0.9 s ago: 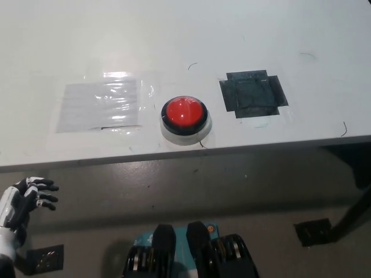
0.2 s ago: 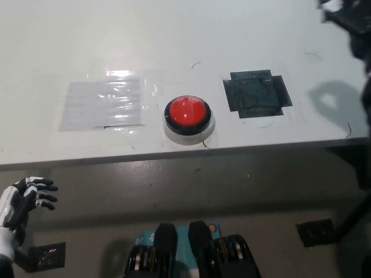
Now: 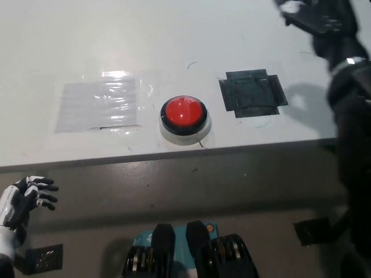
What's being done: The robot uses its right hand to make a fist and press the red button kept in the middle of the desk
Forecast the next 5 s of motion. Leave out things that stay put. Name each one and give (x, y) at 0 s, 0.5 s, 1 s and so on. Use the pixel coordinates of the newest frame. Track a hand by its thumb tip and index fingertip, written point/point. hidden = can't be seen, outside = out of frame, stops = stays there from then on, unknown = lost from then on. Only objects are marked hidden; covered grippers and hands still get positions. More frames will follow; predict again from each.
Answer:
left hand: (44, 185)/(54, 182) (45, 185)/(55, 181) (48, 184)/(58, 181) (45, 175)/(66, 177) (44, 167)/(67, 169) (44, 167)/(67, 168) (45, 169)/(67, 170) (43, 178)/(66, 178) (38, 180)/(61, 181) (38, 180)/(60, 181) (37, 181)/(53, 178)
right hand: (282, 7)/(275, 0) (176, 38)/(163, 23) (134, 79)/(121, 69) (158, 114)/(147, 104) (172, 115)/(161, 103) (173, 115)/(162, 103) (173, 113)/(162, 102) (208, 24)/(194, 9) (315, 34)/(305, 12) outside outside

